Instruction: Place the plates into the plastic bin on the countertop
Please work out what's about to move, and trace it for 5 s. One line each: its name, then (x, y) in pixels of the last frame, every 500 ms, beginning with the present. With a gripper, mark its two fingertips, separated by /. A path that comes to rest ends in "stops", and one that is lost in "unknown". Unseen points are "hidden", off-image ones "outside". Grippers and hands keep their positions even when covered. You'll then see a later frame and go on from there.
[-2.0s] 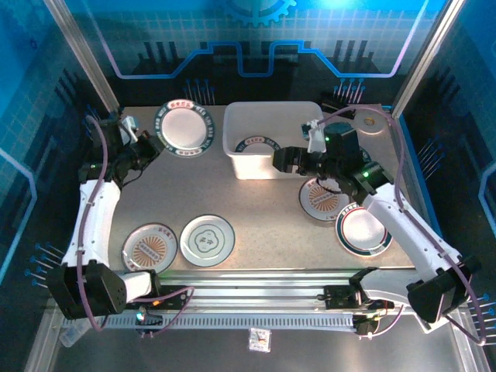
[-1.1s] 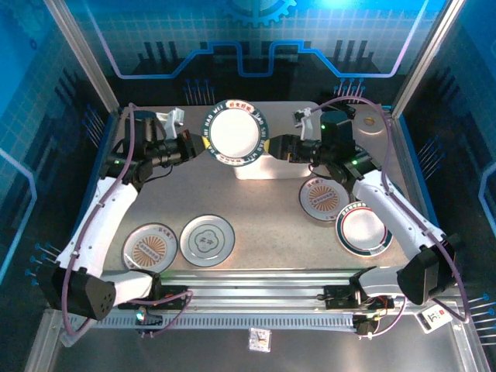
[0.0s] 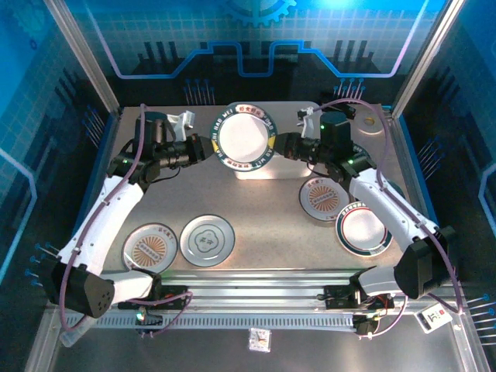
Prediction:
green-rimmed lettered plate: (244, 137) (247, 118) (254, 114) (255, 130) (257, 141) (258, 146) (260, 151) stops
robot's left gripper: (215, 148)/(216, 147) (186, 143)/(204, 134) (167, 156)/(183, 144) (167, 161)/(183, 149) (168, 166)/(184, 154) (168, 172)/(185, 159) (168, 183)/(185, 170) (169, 200)/(188, 187) (179, 215)/(198, 205) (181, 219)/(200, 210) (177, 211)/(196, 201)
robot's right gripper: (270, 142)/(271, 142) (265, 122)/(265, 122) (276, 119)/(277, 119) (275, 131)/(276, 131) (275, 143)/(276, 144) (277, 147)/(282, 150) (275, 139)/(291, 145) (278, 135)/(299, 141) (280, 152)/(301, 153) (254, 192)/(269, 187) (237, 209)/(250, 204)

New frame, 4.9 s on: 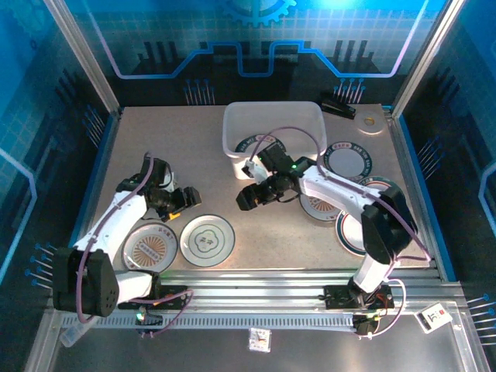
white plate with flower outline: (208, 240) (208, 240) (208, 240) (208, 240) (208, 240) (208, 240) (208, 240) (207, 241) (205, 243) (211, 234) (218, 225)
robot's left gripper: (180, 213)/(198, 203) (175, 207)/(194, 197) stops
robot's right gripper: (240, 206)/(253, 201) (233, 213)/(246, 209) (234, 214)/(246, 211) (225, 219)/(236, 216) (224, 226)/(234, 222) (224, 227)/(233, 224) (225, 228)/(231, 226) (227, 229)/(231, 228) (228, 229)/(230, 228) (236, 224)/(236, 224) (240, 214)/(241, 214)

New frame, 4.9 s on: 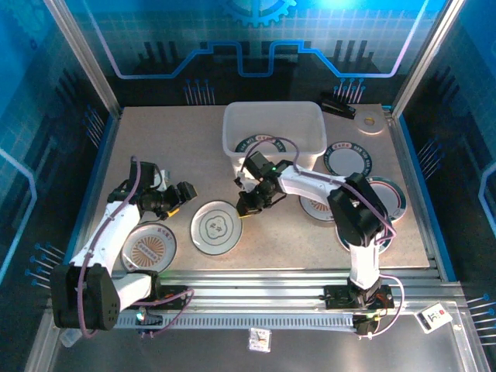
white plate with flower outline: (216, 227) (223, 216) (229, 206) (227, 162) (245, 128) (258, 125) (257, 139) (258, 145) (259, 152) stops
robot's left gripper: (178, 208)/(195, 196) (180, 203)/(196, 190) (181, 189)/(196, 176) (173, 168)/(191, 156) (177, 168)/(195, 156) (179, 163)/(197, 150) (179, 165)/(197, 152) (178, 170)/(196, 157) (171, 181)/(190, 168) (155, 200)/(175, 184) (154, 229)/(175, 213)
robot's right gripper: (240, 216)/(240, 216) (247, 206)/(247, 206) (255, 198)/(256, 198) (254, 157)/(254, 157) (277, 123)/(277, 124) (281, 128)/(282, 129) (280, 138)/(280, 138) (279, 145)/(279, 145) (276, 138)/(286, 144) (276, 128)/(292, 136) (272, 131)/(289, 138)

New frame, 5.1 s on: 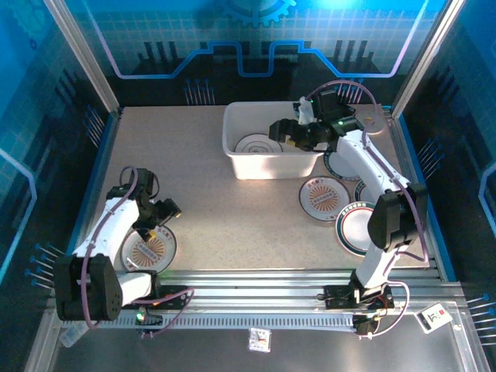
orange sunburst plate: (148, 249) (148, 249) (156, 246) (162, 241) (168, 236) (187, 229) (206, 222) (210, 219) (211, 219) (211, 219) (210, 214)
robot's left gripper: (155, 233)/(176, 216) (161, 243)/(182, 226) (168, 238)/(187, 223) (181, 230)/(199, 216) (172, 230)/(193, 216) (174, 233)/(194, 220) (204, 221)/(222, 212) (197, 209)/(215, 198) (179, 228)/(194, 214) (185, 225)/(197, 215) (187, 225)/(194, 220)
robot's right gripper: (269, 136)/(287, 142) (267, 151)/(284, 155) (260, 157)/(277, 160) (259, 155)/(275, 159) (257, 155)/(274, 158) (261, 162)/(279, 164) (254, 189)/(271, 189) (240, 202)/(254, 203) (233, 202)/(244, 203) stops

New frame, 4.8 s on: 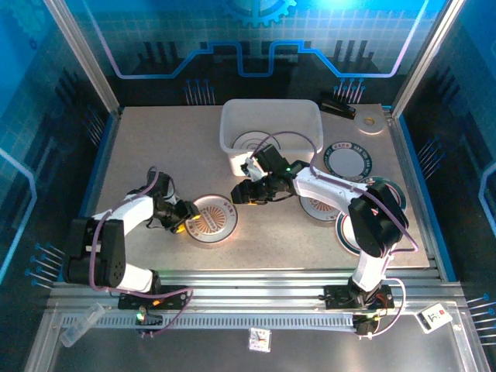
orange sunburst plate: (211, 219) (208, 210) (206, 201) (203, 189) (197, 157) (198, 149) (220, 147) (226, 148) (232, 149) (236, 149) (245, 136)
robot's left gripper: (187, 225)/(198, 217) (189, 224)/(193, 221) (190, 213)/(192, 212) (179, 195)/(179, 194) (175, 162)/(175, 161) (171, 154)/(172, 154) (193, 150)/(193, 150) (200, 149)/(200, 149) (206, 150)/(206, 150) (206, 155)/(213, 152) (191, 153)/(212, 142)
robot's right gripper: (232, 202)/(242, 203) (235, 204)/(245, 204) (245, 195)/(256, 196) (251, 186)/(263, 189) (248, 157)/(258, 160) (240, 153)/(250, 157) (240, 150)/(247, 153) (254, 151)/(261, 154) (256, 154)/(260, 156) (260, 155)/(260, 155) (266, 147)/(267, 147)

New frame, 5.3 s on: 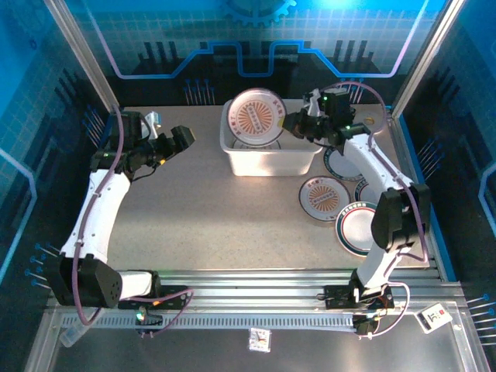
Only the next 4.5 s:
orange sunburst plate: (257, 117) (266, 116) (261, 135) (260, 146) (258, 149) (256, 148) (256, 148) (255, 148) (244, 153) (236, 161)
white plastic bin: (271, 136) (271, 136) (271, 136) (271, 136) (271, 136) (271, 136) (271, 136) (270, 137) (257, 143) (248, 151)
robot's left gripper: (171, 152)/(192, 138) (183, 155)/(202, 142) (188, 149)/(206, 136) (191, 149)/(209, 137) (195, 152)/(213, 141) (196, 150)/(216, 140) (208, 140)/(230, 131) (206, 144)/(228, 136) (188, 151)/(210, 141) (177, 160)/(199, 149)
robot's right gripper: (280, 125)/(280, 125) (287, 122)/(287, 122) (280, 136)/(281, 136) (277, 147)/(277, 148) (271, 141)/(285, 148) (281, 115)/(301, 120) (321, 123)/(343, 131) (305, 141)/(316, 142) (294, 153)/(303, 153) (280, 161)/(295, 161)

